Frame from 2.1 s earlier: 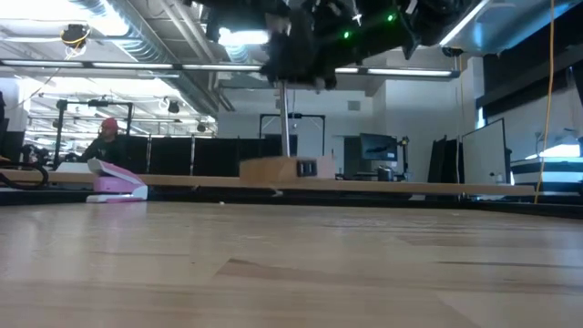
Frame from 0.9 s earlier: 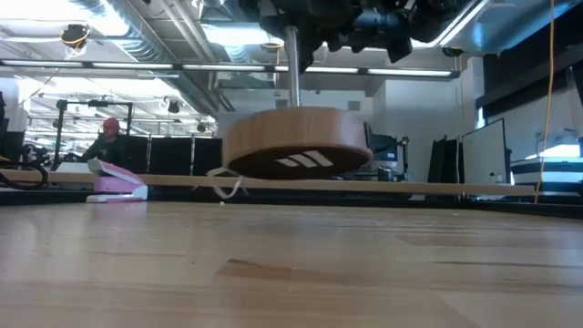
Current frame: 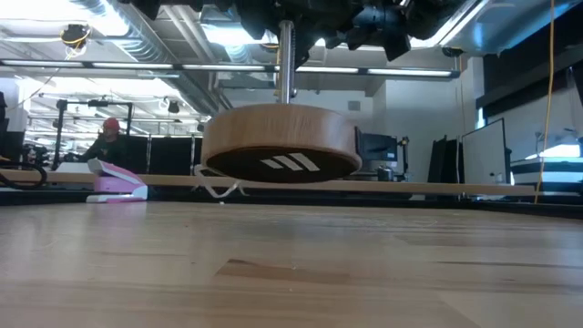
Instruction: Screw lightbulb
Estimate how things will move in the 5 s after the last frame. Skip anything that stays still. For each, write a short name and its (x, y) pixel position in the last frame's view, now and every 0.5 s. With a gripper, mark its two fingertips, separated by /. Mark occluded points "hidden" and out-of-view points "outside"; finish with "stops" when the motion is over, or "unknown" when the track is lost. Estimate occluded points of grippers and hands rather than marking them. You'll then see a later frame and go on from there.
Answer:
lamp with round wooden base: (285, 86) (283, 87) (279, 91) (274, 95) (273, 95) (273, 93) (274, 90) (274, 90) (274, 90) (270, 89) (277, 82)
robot's left gripper: outside (279, 6)/outside (267, 10)/outside (230, 7)/outside outside outside outside outside outside outside outside
robot's right gripper: outside/(255, 13) (262, 7)/(254, 24) (256, 32)/(253, 45) (254, 38)/(254, 50) (251, 40)/(255, 49) (254, 42)/(258, 50) (255, 45)/(260, 53) (256, 45)/(260, 53) (256, 45)/(260, 52) (255, 42)/(258, 50) (255, 12)/(252, 26)

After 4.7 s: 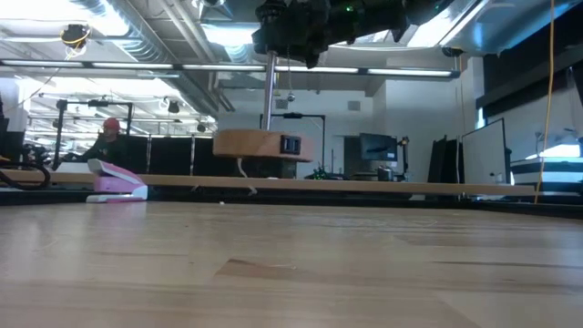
lamp with round wooden base: (269, 88) (282, 78) (283, 76) (280, 84) (279, 85) (273, 82) (277, 95) (262, 132) (243, 142) stops
robot's left gripper: outside outside outside outside outside outside outside outside (259, 17)/(265, 12) outside outside
robot's right gripper: (253, 35)/(256, 45) outside/(255, 4) outside/(253, 3) (257, 12)/(253, 27) (254, 15)/(252, 28) (254, 17)/(252, 29) (258, 51)/(265, 57) (241, 91)/(249, 96) (219, 102)/(229, 108) (239, 74)/(252, 89) (228, 97)/(244, 109)

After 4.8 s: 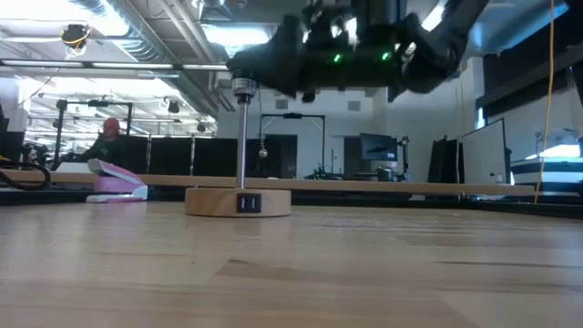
lamp with round wooden base: (241, 144) (241, 144) (241, 144) (246, 144) (245, 140) (239, 134) (235, 135) (230, 137) (229, 142) (230, 138) (222, 131)
robot's left gripper: outside outside (250, 3)/outside (250, 20)/(258, 14) (247, 25)/(256, 19) (243, 25)/(252, 20) (240, 32)/(249, 28) (238, 38)/(247, 34) (237, 39)/(246, 35) (238, 34)/(247, 30) (239, 23)/(248, 19)
robot's right gripper: (234, 68)/(248, 83) (227, 93)/(243, 106) (232, 93)/(240, 99) (238, 92)/(247, 96) (232, 87)/(244, 88) (230, 89)/(240, 90) (227, 86)/(232, 88) (217, 94)/(236, 96) (209, 92)/(226, 95) (214, 93)/(226, 95) (209, 80)/(220, 86)

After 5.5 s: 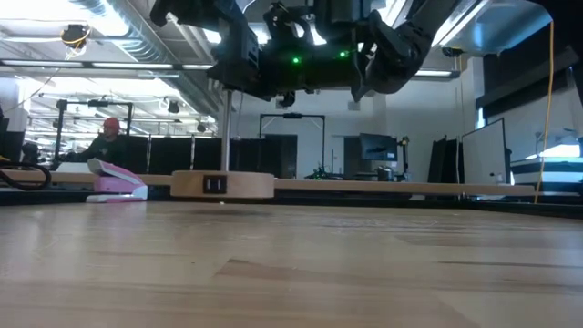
lamp with round wooden base: (226, 127) (219, 122) (211, 97) (207, 75) (197, 54) (178, 37) (194, 51) (241, 112) (253, 139) stops
robot's left gripper: (235, 31)/(244, 26) (242, 30)/(249, 24) (242, 0)/outside outside outside outside outside outside outside outside outside
robot's right gripper: (212, 74)/(223, 81) (206, 65)/(215, 74) (197, 18)/(204, 32) outside outside outside outside (225, 62)/(232, 69) (234, 86)/(242, 93) outside/(294, 26) outside

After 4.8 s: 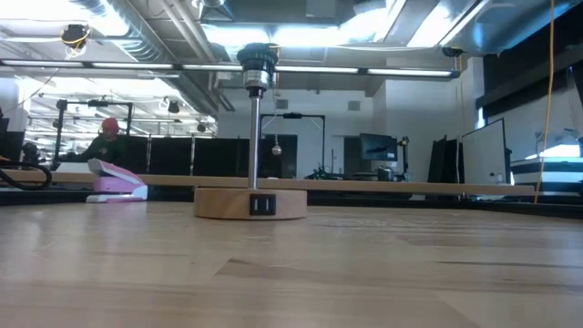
white light bulb: hidden (202, 1) (212, 132) (217, 152) (222, 172) (220, 181) (220, 183) (229, 183) hidden hidden hidden
robot's left gripper: outside (230, 8)/outside (188, 160)/(180, 160) (182, 198)/(173, 200) (195, 194)/(188, 195) (192, 205)/(178, 206) (200, 200)/(185, 200) (215, 214)/(202, 218) (220, 202)/(211, 205) outside outside
robot's right gripper: outside outside/(300, 27) (345, 50)/(333, 69) (341, 44)/(330, 64) (341, 44)/(330, 65) (341, 44)/(330, 64) (341, 44)/(330, 64) (341, 44)/(330, 64) (341, 43)/(330, 64) (341, 40)/(332, 60) outside

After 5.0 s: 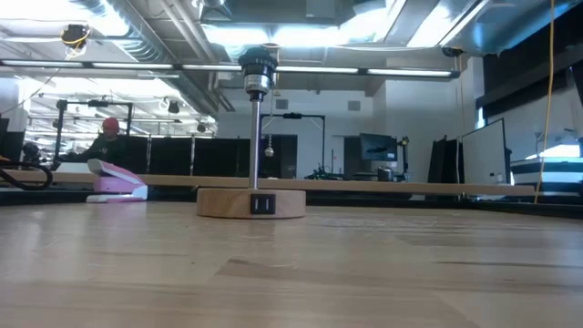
robot's left gripper: outside outside outside outside outside outside outside outside outside (270, 22)/(278, 15) (268, 32)/(277, 26)
robot's right gripper: outside outside outside outside (308, 71)/(309, 84) (265, 96)/(269, 110) (241, 79)/(248, 90) (225, 90)/(234, 100) (229, 90)/(235, 96) (235, 95)/(246, 98) (235, 92)/(245, 96)

